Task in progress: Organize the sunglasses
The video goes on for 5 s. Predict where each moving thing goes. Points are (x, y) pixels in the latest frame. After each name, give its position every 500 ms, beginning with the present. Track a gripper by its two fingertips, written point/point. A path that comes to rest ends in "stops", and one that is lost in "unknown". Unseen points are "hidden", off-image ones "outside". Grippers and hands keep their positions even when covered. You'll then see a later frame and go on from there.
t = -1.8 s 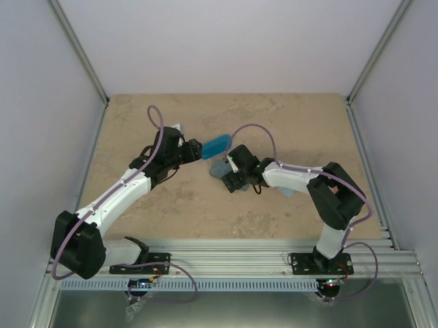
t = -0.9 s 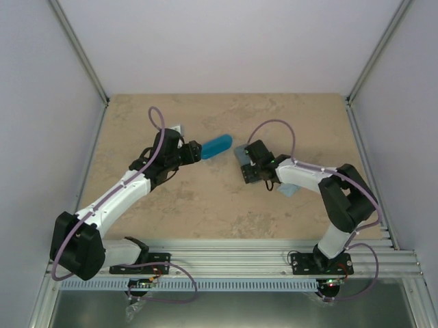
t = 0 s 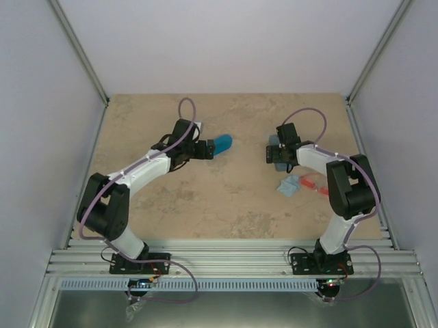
blue translucent glasses case: (215, 147) (215, 147) (215, 147) (217, 150) (223, 157) (236, 173) (235, 178) (235, 182) stops
robot's left gripper: (192, 146)/(214, 147) (200, 140)/(220, 145) (207, 143)/(219, 150) (206, 147)/(217, 155) (213, 160)/(222, 168) (222, 174)/(232, 188) (215, 159)/(231, 176) (193, 150)/(216, 155) (188, 159)/(210, 157) stops
robot's right gripper: (270, 155)/(293, 154) (267, 142)/(291, 144) (265, 144)/(288, 146) (265, 146)/(288, 148) (261, 144)/(283, 146) (256, 148)/(276, 151) (235, 159)/(253, 157) (242, 174)/(260, 171) (229, 184)/(251, 175) (233, 196)/(248, 188) (233, 197)/(246, 189)

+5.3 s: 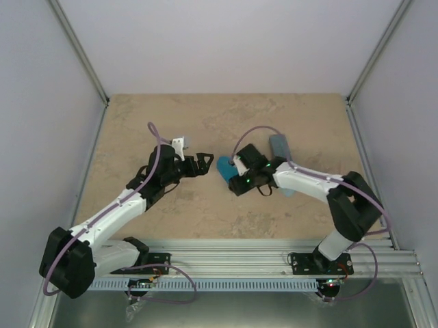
blue translucent glasses case: (231, 174) (228, 156) (227, 143) (225, 138) (226, 136) (226, 137) (226, 133) (227, 131) (226, 129) (225, 144) (225, 157)
robot's left gripper: (194, 157)/(213, 156) (218, 139)/(228, 142) (224, 138)/(228, 141) (221, 136)/(224, 141) (225, 138)/(226, 144) (227, 139)/(227, 143) (223, 137)/(226, 142) (224, 139)/(226, 145) (222, 134)/(226, 140) (197, 142)/(214, 144) (212, 151)/(214, 151)
robot's right gripper: (230, 188)/(242, 181) (229, 155)/(235, 148) (229, 158)/(231, 150) (228, 151)/(228, 146) (228, 150)/(228, 144) (228, 154)/(228, 144) (231, 142)/(236, 135) (240, 134)/(247, 130) (241, 139)/(242, 138) (248, 139)/(250, 137) (241, 160)/(243, 159)

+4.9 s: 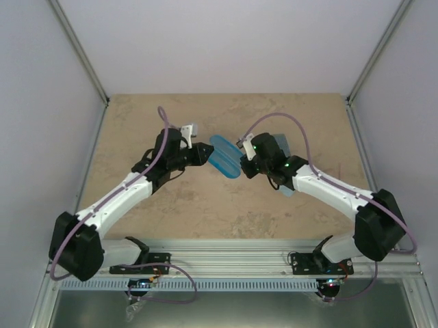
blue translucent glasses case: (225, 156) (222, 162) (219, 165) (214, 166) (209, 167) (211, 169) stops
light blue cleaning cloth: (289, 186) (289, 186) (289, 186) (289, 186) (289, 186) (289, 186) (289, 186) (289, 186) hidden (266, 190) (252, 195)
robot's left gripper: (210, 149)/(213, 148) (212, 166)/(213, 166) (209, 173)/(210, 173) (209, 174)/(210, 174) (207, 173)/(212, 173) (208, 174)/(211, 174) (213, 182)/(215, 182) (208, 178)/(211, 179) (209, 177)/(212, 178) (210, 170)/(215, 171) (207, 173)/(216, 174)
robot's right gripper: (242, 159)/(244, 157) (234, 167)/(236, 165) (233, 164)/(234, 163) (227, 162)/(236, 159) (234, 159)/(246, 157) (250, 168)/(262, 169) (256, 172)/(269, 174) (271, 181)/(283, 183) (278, 190)/(286, 191) (269, 190)/(270, 190) (243, 196)/(243, 197)

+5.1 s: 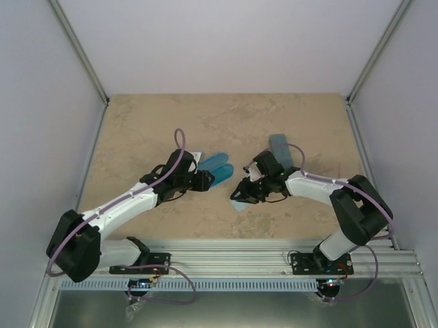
light blue cleaning cloth: (245, 198) (246, 197) (246, 197) (246, 196) (243, 197) (235, 199) (233, 200) (233, 200) (233, 200) (233, 200) (227, 192)
robot's left gripper: (204, 178)/(214, 179) (217, 185)/(225, 187) (240, 197)/(243, 198) (239, 204)/(243, 205) (226, 204)/(231, 206) (221, 196)/(228, 198) (212, 199)/(222, 198) (213, 204)/(221, 202) (217, 204)/(222, 203) (219, 203)/(219, 203) (214, 194)/(214, 194)
robot's right gripper: (232, 197)/(237, 200) (248, 181)/(257, 183) (253, 184)/(260, 184) (256, 184)/(263, 185) (256, 185)/(265, 185) (250, 193)/(262, 191) (247, 197)/(256, 195) (247, 195)/(252, 194) (246, 194)/(249, 194) (245, 194)/(246, 194) (239, 187)/(239, 187)

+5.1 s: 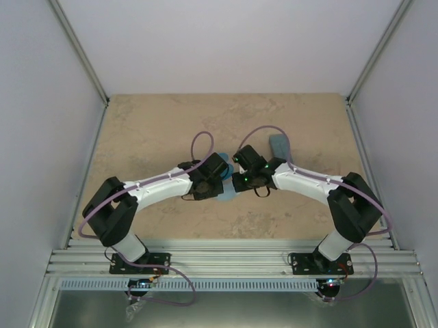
light blue cleaning cloth: (226, 191) (218, 177) stops
robot's left gripper: (214, 191)/(214, 191) (205, 176)/(205, 176) (203, 178)/(203, 178) (203, 181)/(203, 181) (202, 182)/(202, 182) (199, 180)/(204, 179) (208, 176)/(210, 176) (204, 185)/(207, 184) (204, 185)/(208, 184) (201, 180)/(209, 179) (190, 157)/(206, 154)
robot's right gripper: (236, 184)/(237, 184) (223, 167)/(224, 167) (227, 167)/(228, 167) (230, 168)/(230, 167) (227, 166)/(227, 166) (226, 166)/(232, 164) (221, 167)/(224, 166) (220, 172)/(224, 171) (223, 171)/(227, 170) (222, 161)/(228, 160) (271, 145)/(282, 146)

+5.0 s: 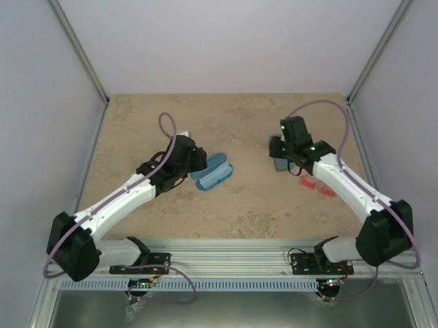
red-tinted sunglasses: (319, 184) (319, 184) (319, 184) (317, 184) (311, 173) (293, 145) (276, 142) (258, 142) (251, 146) (248, 145) (240, 131)
robot's left gripper: (190, 157)/(206, 154) (188, 148)/(212, 149) (197, 151)/(219, 157) (195, 151)/(218, 157) (195, 151)/(218, 157) (203, 136)/(226, 141) (229, 130)/(244, 132) (249, 147)/(250, 146) (250, 149)/(250, 148) (249, 149)/(249, 149) (237, 136)/(238, 136)
robot's right gripper: (270, 145)/(281, 146) (324, 164)/(338, 171) (333, 180)/(347, 190) (334, 184)/(339, 188) (329, 181)/(330, 182) (311, 138)/(312, 138) (290, 117)/(291, 116) (264, 113)/(264, 111) (253, 115)/(254, 113) (249, 123)/(258, 106) (259, 129)/(269, 114)

